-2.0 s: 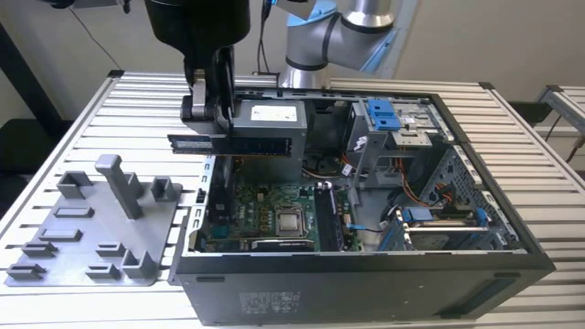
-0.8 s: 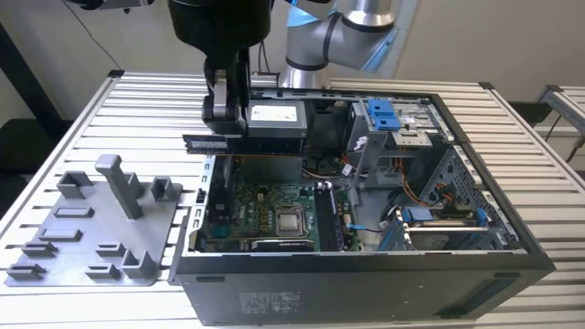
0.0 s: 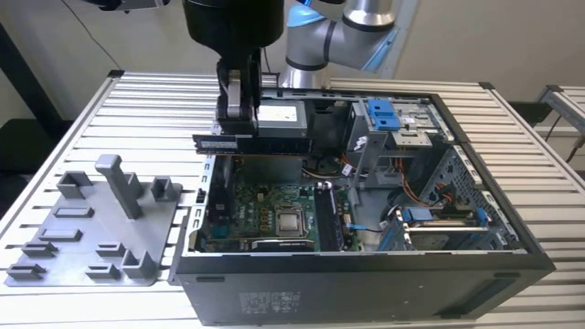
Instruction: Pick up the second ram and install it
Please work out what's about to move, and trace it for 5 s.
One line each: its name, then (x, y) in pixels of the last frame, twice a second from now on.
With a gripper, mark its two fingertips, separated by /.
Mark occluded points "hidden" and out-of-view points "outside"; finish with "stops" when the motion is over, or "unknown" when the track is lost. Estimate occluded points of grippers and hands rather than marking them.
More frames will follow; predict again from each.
RAM stick: (252, 145) (258, 145) (264, 145) (270, 145) (275, 145) (281, 145) (287, 145) (293, 145) (300, 145) (305, 145) (311, 145)
gripper: (246, 145)/(246, 148) (252, 145)/(252, 148) (258, 145)/(258, 148) (263, 145)/(263, 148) (269, 145)/(269, 148) (274, 145)/(274, 148) (280, 145)/(280, 148) (286, 145)/(286, 148) (292, 145)/(292, 147) (298, 145)/(298, 147) (303, 145)/(303, 147)

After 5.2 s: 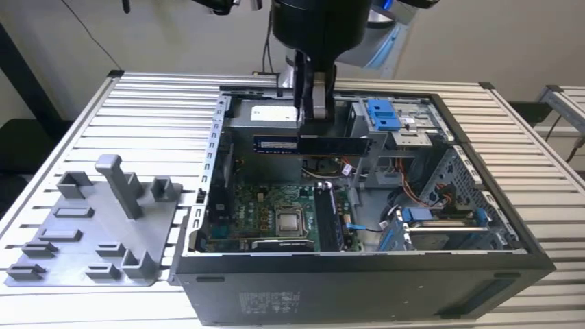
RAM stick: (313, 145) (319, 145) (325, 145) (331, 145) (337, 145) (343, 145) (349, 146) (355, 146) (360, 146) stops
gripper: (305, 145)/(305, 147) (311, 145)/(311, 147) (317, 145)/(318, 147) (323, 145)/(324, 147) (329, 144)/(330, 147) (335, 144)/(335, 147) (341, 144)/(341, 147) (347, 144)/(347, 147) (352, 144)/(353, 147) stops

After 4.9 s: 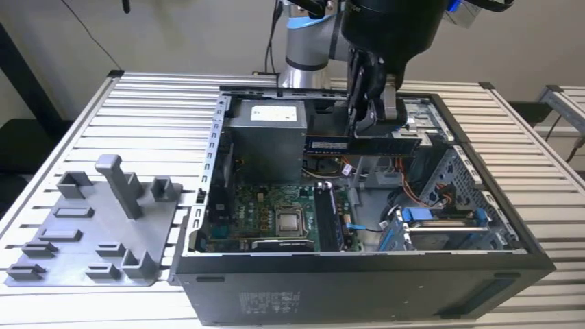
RAM stick: (363, 146) (362, 145) (361, 142) (359, 136) (357, 131) (356, 125) (353, 119) (351, 112) (348, 104) (346, 99) (346, 96)
gripper: (355, 144)/(356, 147) (355, 144)/(356, 147) (354, 141)/(355, 144) (352, 136)/(353, 138) (351, 130)/(351, 132) (349, 124)/(349, 126) (346, 117)/(347, 120) (344, 110)/(344, 112) (341, 101)/(341, 103) (339, 95)/(339, 97) (338, 93)/(339, 95)

